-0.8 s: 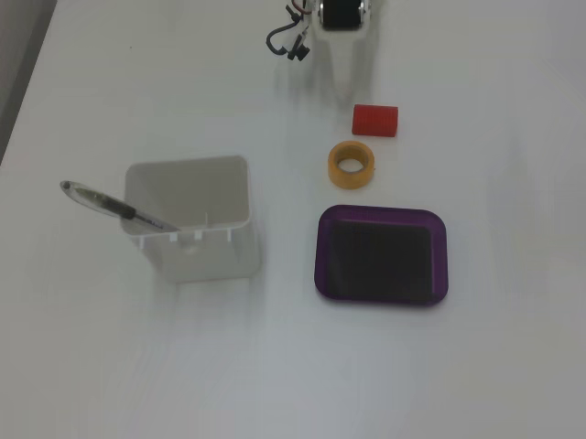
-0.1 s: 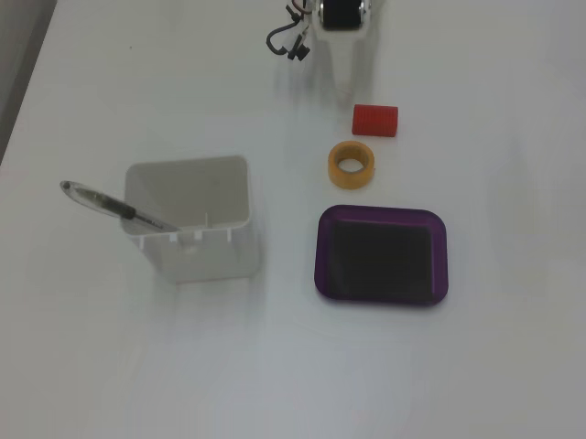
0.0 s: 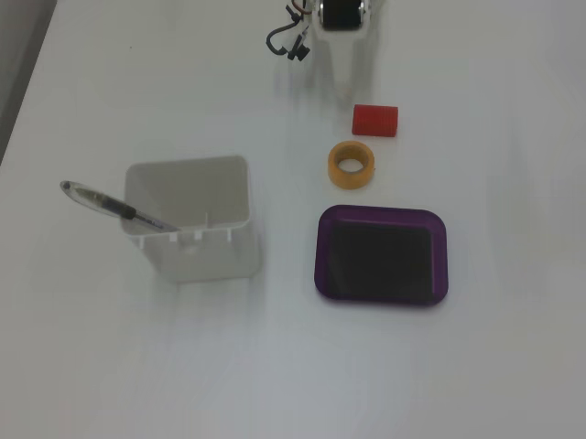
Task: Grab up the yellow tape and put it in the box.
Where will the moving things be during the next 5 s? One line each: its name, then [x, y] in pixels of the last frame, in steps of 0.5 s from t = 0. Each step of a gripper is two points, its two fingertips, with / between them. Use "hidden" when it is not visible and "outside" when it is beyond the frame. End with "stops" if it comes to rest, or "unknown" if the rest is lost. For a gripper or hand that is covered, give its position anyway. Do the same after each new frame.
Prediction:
yellow tape roll: [352, 165] [352, 165] [352, 165] [352, 165] [350, 163] [349, 163] [350, 165] [352, 159] [393, 168] [385, 212] [360, 241]
gripper: [344, 88]/[344, 88] [343, 70]/[343, 71] [345, 106]/[351, 115] [346, 145]/[350, 156] [346, 152]/[350, 163] [345, 139]/[350, 151] [345, 146]/[350, 158] [345, 149]/[345, 149] [406, 133]/[406, 133] [400, 207]/[400, 207] [366, 223]/[366, 223]

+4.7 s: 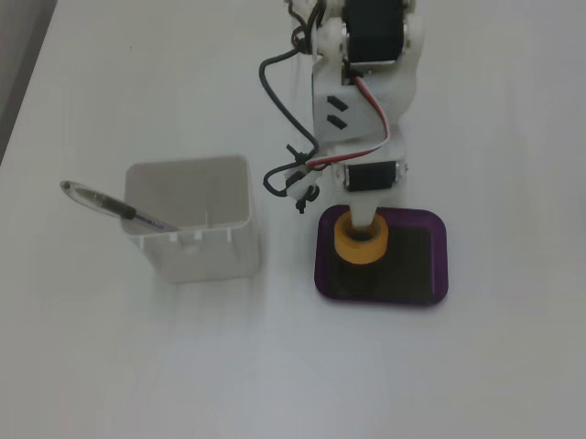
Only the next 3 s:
yellow tape roll: [361, 237] [359, 244] [358, 251] stops
gripper: [366, 222]/[366, 222] [362, 223]/[362, 223] [358, 205]/[362, 217] [359, 0]/outside outside [329, 82]/[330, 83] [330, 97]/[331, 101]

